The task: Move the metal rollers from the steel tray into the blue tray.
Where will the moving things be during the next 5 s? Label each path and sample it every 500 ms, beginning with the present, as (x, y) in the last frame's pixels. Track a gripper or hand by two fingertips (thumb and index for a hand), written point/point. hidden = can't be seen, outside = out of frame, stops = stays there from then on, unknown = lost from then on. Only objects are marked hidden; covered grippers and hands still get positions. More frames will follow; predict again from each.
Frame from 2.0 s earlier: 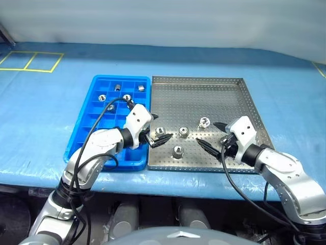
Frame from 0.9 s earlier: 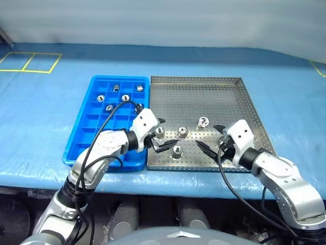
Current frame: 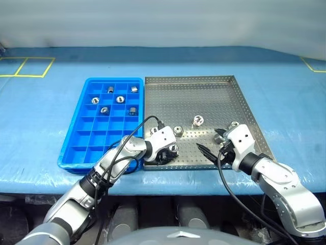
metal roller: (173, 150) (174, 139) (120, 107) hidden hidden (96, 119) (90, 122) (84, 125) (79, 123) (79, 122) (83, 119)
metal roller: (155, 132) hidden (163, 133) (168, 133) (169, 133) (164, 133) (158, 133) (153, 133) (152, 133) (155, 132) (155, 106)
metal roller: (178, 131) (180, 131) (186, 133) (191, 134) (193, 134) (187, 133) (182, 132) (177, 131) (176, 131) (177, 131) (180, 131)
metal roller: (198, 121) (200, 122) (207, 124) hidden hidden (209, 124) (202, 122) (196, 120) (196, 120) (196, 120) (200, 121)
blue compartment tray: (104, 124) (106, 123) (115, 120) (121, 119) (122, 118) (115, 120) (109, 122) (102, 124) (97, 124) (98, 123) (101, 121)
left gripper: (171, 143)/(179, 155) (172, 134)/(181, 146) (115, 106)/(126, 110) (104, 100)/(119, 102) (108, 95)/(127, 97) (170, 110)/(183, 124) (164, 117)/(173, 130) (157, 125)/(164, 136) (153, 126)/(158, 136) (155, 126)/(160, 134) (154, 101)/(164, 107)
right gripper: (196, 143)/(214, 130) (191, 143)/(208, 128) (181, 141)/(196, 126) (177, 139)/(190, 122) (173, 139)/(186, 121) (183, 143)/(199, 127) (184, 143)/(200, 127) (184, 143)/(201, 128) (180, 142)/(198, 127) (179, 140)/(197, 126) (176, 142)/(192, 126)
gloved human hand: outside outside outside outside outside outside outside outside (303, 215)/(297, 204) (293, 199)/(285, 188) (303, 198)/(285, 187)

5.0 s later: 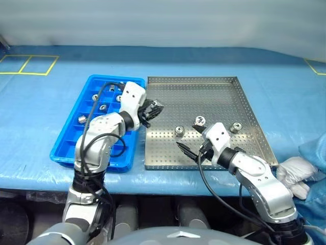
metal roller: (83, 119) hidden (124, 105) (131, 103) (135, 103) (132, 104) (130, 105) (124, 109) (116, 114) (108, 114) (93, 119)
metal roller: (155, 106) (102, 117) (94, 133) (102, 123) (108, 120) hidden hidden (112, 134) hidden hidden (87, 149)
metal roller: (180, 131) hidden hidden hidden hidden hidden hidden hidden hidden (197, 136) (184, 133)
metal roller: (200, 121) (214, 127) (239, 140) (246, 145) (250, 148) (247, 145) (245, 143) (237, 138) (228, 133) hidden (205, 124)
metal roller: hidden hidden (260, 165) (267, 172) (270, 176) hidden hidden hidden hidden hidden hidden
blue compartment tray: (101, 121) (121, 117) (141, 114) (148, 114) (152, 114) (149, 114) (147, 114) (141, 116) (132, 117) (125, 117) (112, 120)
left gripper: (154, 101)/(164, 107) (99, 112)/(110, 118) (89, 128)/(99, 131) (97, 118)/(108, 122) (105, 116)/(117, 122) (112, 119)/(126, 127) (119, 121)/(136, 133) (132, 126)/(150, 140) (127, 126)/(145, 140) (170, 107)/(185, 125) (174, 124)/(188, 138)
right gripper: (176, 142)/(192, 126) (148, 148)/(157, 126) (144, 150)/(151, 128) (145, 153)/(153, 130) (146, 154)/(154, 132) (152, 148)/(162, 126) (158, 142)/(169, 120) (162, 140)/(175, 119) (164, 138)/(177, 118) (180, 139)/(196, 120) (189, 143)/(207, 127)
gloved human hand: (303, 198)/(285, 187) (304, 215)/(291, 204) outside outside outside outside outside outside (313, 229)/(303, 214) (318, 207)/(309, 197) (279, 134)/(261, 134)

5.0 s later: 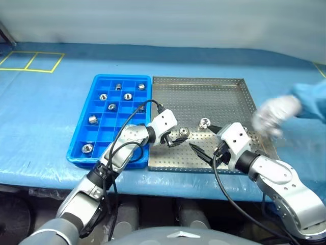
metal roller: (93, 119) (93, 120) (92, 120) (91, 121) (86, 123) (80, 126) (79, 126) (80, 126) (88, 122) (96, 118) (101, 116)
metal roller: (87, 149) (87, 149) (87, 149) (85, 150) (82, 152) (77, 156) (76, 157) (76, 156) hidden hidden hidden
metal roller: (184, 133) (194, 140) (204, 148) (210, 152) (206, 148) (200, 146) (199, 141) (199, 132) hidden hidden hidden
metal roller: (205, 124) (204, 123) (204, 123) (202, 123) (198, 121) (193, 120) hidden hidden hidden hidden (215, 127)
metal roller: hidden hidden hidden hidden (220, 137) (215, 135) (214, 135) (214, 135) (223, 139) (231, 143) (236, 145)
blue compartment tray: (112, 120) (112, 121) (111, 121) (110, 121) (106, 123) (100, 125) (99, 125) (99, 125) (108, 122) (117, 120) (124, 118)
left gripper: (174, 124)/(188, 138) (179, 121)/(192, 137) (184, 119)/(196, 136) (195, 126)/(204, 146) (202, 137)/(210, 157) (204, 139)/(211, 158) (203, 135)/(209, 150) (202, 128)/(208, 137) (168, 125)/(176, 133) (135, 123)/(144, 129) (118, 119)/(129, 125)
right gripper: (189, 143)/(207, 127) (189, 144)/(207, 127) (190, 145)/(207, 128) (197, 151)/(214, 135) (204, 160)/(222, 144) (206, 163)/(224, 148) (203, 161)/(222, 146) (199, 159)/(216, 142) (187, 156)/(202, 138) (175, 153)/(187, 134) (169, 151)/(180, 131)
gloved human hand: (279, 134)/(261, 134) (277, 137)/(258, 135) (274, 141)/(255, 137) (301, 160)/(286, 161) (306, 174)/(290, 169) (301, 173)/(288, 168) (298, 172)/(285, 168) (298, 172)/(284, 168) (305, 183)/(292, 178) (312, 194)/(300, 188) (317, 201)/(305, 195)

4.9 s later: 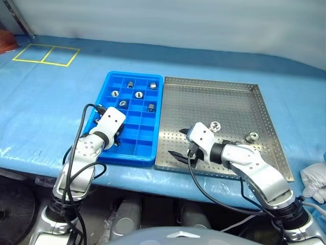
metal roller: (101, 116) (104, 115) (107, 113) (90, 121) (79, 126) (77, 127) (78, 127) (77, 127) (92, 119) stops
metal roller: hidden hidden hidden (84, 152) (75, 158) (73, 160) (74, 159) (73, 160) (86, 150) stops
metal roller: hidden hidden hidden (105, 135) (93, 140) (92, 142) (92, 141) (92, 142) (105, 134) stops
metal roller: (214, 127) (216, 127) (219, 128) (202, 122) (193, 120) (201, 121) (190, 144) (188, 144) (200, 149) (201, 149) (197, 142)
metal roller: (236, 145) hidden hidden hidden (214, 135) (212, 134) (213, 134) (212, 134) (227, 139) stops
blue compartment tray: (123, 118) (125, 118) (126, 117) (109, 121) (98, 125) (97, 126) (98, 125) (97, 126) (111, 121) stops
left gripper: (114, 121)/(124, 127) (134, 108)/(146, 117) (153, 95)/(169, 108) (184, 107)/(194, 119) (188, 109)/(197, 122) (187, 109)/(196, 122) (185, 109)/(194, 122) (181, 101)/(192, 114) (162, 109)/(175, 126) (158, 114)/(172, 131) (155, 114)/(168, 131)
right gripper: (168, 151)/(179, 131) (174, 150)/(185, 130) (180, 149)/(192, 130) (194, 153)/(210, 136) (198, 154)/(216, 139) (199, 152)/(218, 137) (198, 149)/(214, 134) (186, 145)/(204, 130) (186, 148)/(200, 135) (193, 151)/(203, 141) (192, 145)/(200, 137)
gloved human hand: (317, 201)/(305, 195) (318, 203)/(307, 197) (320, 205)/(308, 198) (287, 169)/(277, 164) (195, 112)/(192, 107) (203, 113)/(199, 113) (207, 118)/(204, 113) (311, 160)/(304, 154) (323, 178)/(318, 170) outside outside

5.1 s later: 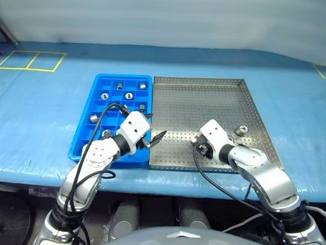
metal roller: (94, 118) (109, 113) (129, 108) (137, 106) (138, 106) (131, 107) (101, 115) (92, 119) stops
metal roller: (88, 149) hidden (118, 134) (125, 132) (126, 131) (120, 133) (94, 145) (86, 150) stops
metal roller: (106, 134) hidden (136, 125) (144, 123) (145, 123) hidden (112, 131) (104, 135) stops
metal roller: (196, 141) (159, 113) (151, 115) (159, 112) (163, 115) (159, 115) (132, 120) (159, 84) (187, 133) stops
metal roller: (229, 140) hidden (260, 166) (268, 174) (269, 174) hidden hidden hidden hidden (226, 143) (223, 143)
blue compartment tray: (113, 120) (128, 118) (146, 116) (155, 115) (156, 115) (149, 115) (120, 118) (111, 120) stops
left gripper: (154, 114)/(167, 131) (123, 121)/(140, 135) (119, 131)/(138, 142) (122, 129)/(141, 141) (125, 128)/(143, 141) (149, 114)/(165, 130) (172, 111)/(186, 128) (176, 115)/(188, 132) (177, 117)/(188, 135) (177, 119)/(187, 137) (175, 119)/(186, 137)
right gripper: (191, 143)/(199, 136) (155, 118)/(163, 107) (147, 119)/(155, 110) (154, 116)/(163, 106) (157, 118)/(167, 108) (184, 127)/(195, 118) (217, 140)/(226, 131) (221, 142)/(230, 134) (219, 143)/(228, 135) (215, 143)/(224, 134) (214, 143)/(222, 134)
gloved human hand: outside outside outside (279, 113)/(266, 104) (204, 85)/(197, 80) (165, 106)/(159, 102) (134, 119)/(128, 118) (160, 94)/(155, 88) (214, 99)/(209, 97) outside outside

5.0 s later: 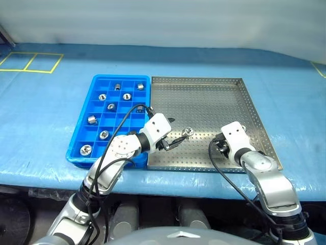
metal roller: (92, 119) (100, 116) (116, 110) (124, 109) (127, 108) (106, 113) (101, 116) (100, 116) (103, 115) (118, 110) (130, 107)
metal roller: (86, 151) hidden (111, 136) (114, 135) (116, 134) (98, 143) (93, 146) (93, 146) (95, 144) (108, 137) hidden
metal roller: (104, 135) hidden (128, 126) (132, 126) hidden (117, 130) (111, 132) (111, 132) hidden (127, 127) (138, 125)
metal roller: (188, 133) hidden hidden (217, 142) hidden (201, 138) (195, 135) (197, 134) (164, 114) (154, 114) (156, 112)
metal roller: (223, 143) (170, 127) (147, 132) (142, 142) (145, 142) hidden hidden hidden (130, 145) (141, 142) (150, 142)
blue compartment tray: (111, 120) (120, 118) (135, 116) (142, 116) (145, 115) (126, 117) (120, 118) (119, 118) (123, 118) (137, 116) (148, 115)
left gripper: (175, 119)/(186, 137) (131, 121)/(147, 136) (108, 130)/(126, 141) (107, 130)/(125, 141) (147, 117)/(162, 132) (164, 121)/(177, 137) (165, 125)/(178, 141) (165, 126)/(177, 141) (128, 122)/(146, 135) (128, 129)/(146, 140) (127, 129)/(145, 140)
right gripper: (214, 143)/(222, 134) (164, 131)/(171, 120) (141, 136)/(148, 125) (140, 149)/(147, 132) (176, 129)/(189, 117) (188, 134)/(201, 126) (190, 138)/(200, 129) (192, 139)/(200, 129) (158, 119)/(168, 109) (150, 120)/(159, 109) (151, 117)/(160, 107)

